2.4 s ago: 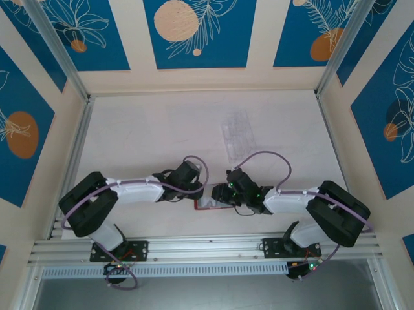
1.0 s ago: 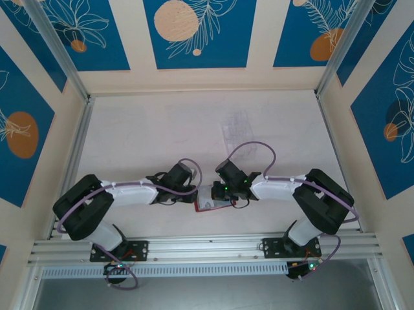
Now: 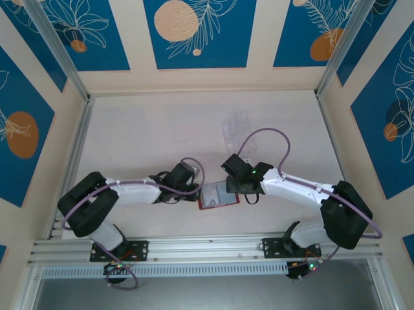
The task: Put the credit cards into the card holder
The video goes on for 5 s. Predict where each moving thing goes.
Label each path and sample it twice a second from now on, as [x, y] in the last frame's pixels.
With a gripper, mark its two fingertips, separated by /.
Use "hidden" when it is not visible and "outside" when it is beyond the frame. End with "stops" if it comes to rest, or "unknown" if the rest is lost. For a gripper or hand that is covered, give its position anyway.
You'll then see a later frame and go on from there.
red card holder: [218, 194] [221, 193] [224, 191] [227, 190] [228, 189] [221, 191] [215, 192] [211, 194] stops
robot's left gripper: [197, 193]/[199, 194] [199, 192]/[201, 193] [212, 190]/[214, 191] [201, 189]/[206, 188] [187, 191]/[193, 190] [188, 191]/[194, 190] [190, 191]/[195, 191] [189, 191]/[195, 191] [182, 183]/[189, 183] [197, 182]/[202, 183] [197, 186]/[202, 187]
robot's right gripper: [232, 186]/[244, 185] [241, 186]/[242, 186] [233, 176]/[234, 176] [210, 182]/[217, 183] [230, 169]/[241, 170] [253, 180]/[261, 183] [227, 182]/[237, 184] [210, 194]/[224, 194] stops

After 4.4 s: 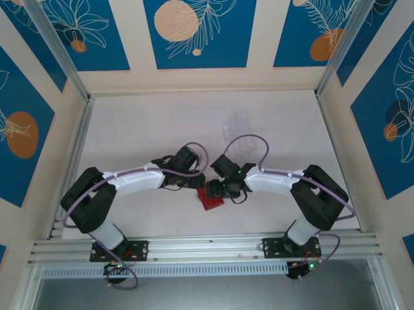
red card holder: [210, 196] [210, 196] [209, 196] [213, 195] [238, 187] [236, 186] [217, 191] [215, 192] [230, 187] [224, 190] [222, 191]
robot's left gripper: [197, 181]/[202, 182] [197, 186]/[202, 187] [197, 187]/[201, 188] [197, 186]/[203, 186] [186, 190]/[192, 191] [173, 187]/[181, 187] [154, 188]/[162, 186] [155, 190]/[162, 188] [155, 191]/[163, 190] [152, 188]/[160, 186] [159, 184]/[165, 184]
robot's right gripper: [210, 195]/[224, 194] [210, 195]/[223, 194] [205, 193]/[217, 193] [210, 191]/[210, 191] [242, 173]/[243, 173] [234, 179]/[236, 178] [204, 187]/[214, 182] [204, 189]/[215, 181] [222, 180]/[224, 179] [218, 184]/[225, 177] [209, 179]/[221, 171]

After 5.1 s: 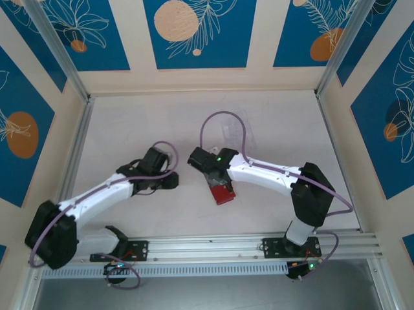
robot's left gripper: [170, 181]/[176, 181] [213, 177]/[217, 178] [215, 181]/[219, 182] stops
robot's right gripper: [216, 177]/[228, 171] [230, 184]/[239, 181] [232, 182]/[237, 181] [236, 181]/[236, 181] [228, 182]/[228, 182] [230, 182]/[236, 180] [232, 182]/[237, 181] [227, 184]/[234, 181] [231, 181]/[234, 180] stops

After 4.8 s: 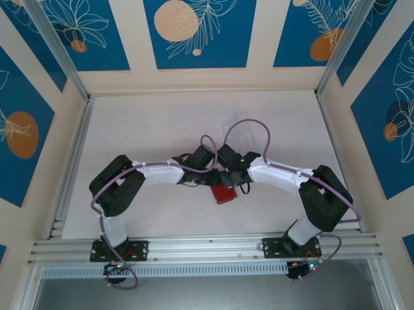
robot's right gripper: [230, 181]/[233, 179] [229, 182]/[229, 182] [228, 183]/[228, 183] [227, 183]/[227, 183] [226, 183]/[227, 184] [226, 184]/[227, 184] [226, 184]/[226, 184] [224, 186]/[225, 186] stops

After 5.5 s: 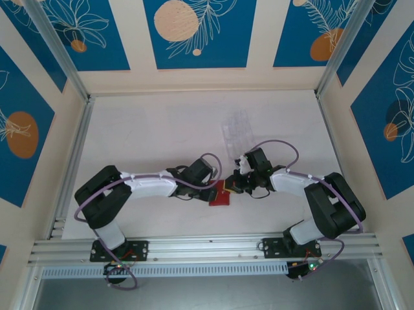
robot's right gripper: [224, 187]/[224, 187] [222, 188]/[223, 188] [221, 188]/[221, 188] [223, 191]/[223, 191] [223, 188]/[223, 188] [222, 190]/[223, 190] [223, 190]/[223, 190] [224, 190]/[225, 190] [233, 184]/[233, 184] stops

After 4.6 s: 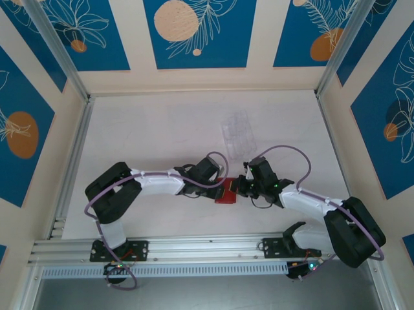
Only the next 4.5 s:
robot's left gripper: [217, 192]/[222, 193] [217, 192]/[222, 193] [217, 192]/[222, 194] [217, 192]/[222, 194] [217, 192]/[222, 193] [217, 192]/[222, 193] [202, 184]/[209, 184] [178, 174]/[190, 172] [121, 159]/[145, 155] [106, 157]/[129, 152]
robot's right gripper: [231, 187]/[231, 187] [231, 185]/[231, 185] [230, 186]/[231, 186] [230, 186]/[230, 186] [230, 187]/[230, 187] [230, 187]/[230, 187] [230, 189]/[230, 189] [221, 182]/[235, 183] [261, 145]/[284, 151] [271, 146]/[293, 150]

